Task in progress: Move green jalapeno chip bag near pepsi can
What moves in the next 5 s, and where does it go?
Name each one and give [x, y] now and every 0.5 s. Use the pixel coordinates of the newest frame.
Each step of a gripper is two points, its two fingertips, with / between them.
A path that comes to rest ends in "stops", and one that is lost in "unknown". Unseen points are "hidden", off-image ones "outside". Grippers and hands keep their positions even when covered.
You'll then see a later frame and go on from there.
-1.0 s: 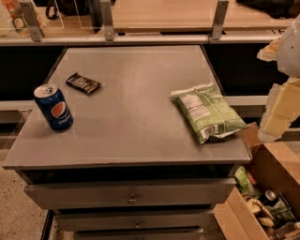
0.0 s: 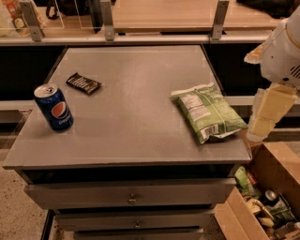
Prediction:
green jalapeno chip bag: [208, 113] [208, 113] [208, 113] [207, 112] [206, 111] [206, 110] [206, 109] [206, 107] [201, 100] [180, 85] [157, 80]
robot gripper with tan fingers: [254, 138]/[246, 59] [237, 139]/[229, 66] [221, 140]/[214, 75] [213, 143]/[205, 84] [205, 144]/[197, 92] [202, 140]/[195, 98] [199, 132]/[195, 102] [198, 125]/[195, 107] [190, 113]/[188, 101] [171, 96]/[169, 85] [149, 90]/[146, 80]

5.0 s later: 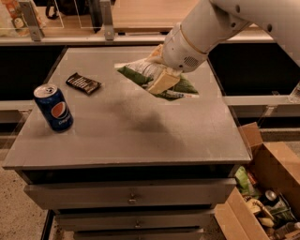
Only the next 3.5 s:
green jalapeno chip bag: [157, 80] [136, 87] [125, 94] [119, 100] [113, 106] [112, 108] [112, 116] [111, 122]
robot gripper with tan fingers: [149, 90]/[146, 80] [129, 99]/[127, 87] [118, 105]/[117, 93] [113, 110]/[112, 99] [107, 116]/[107, 105] [105, 119]/[106, 104] [105, 126]/[105, 97] [105, 131]/[104, 92]

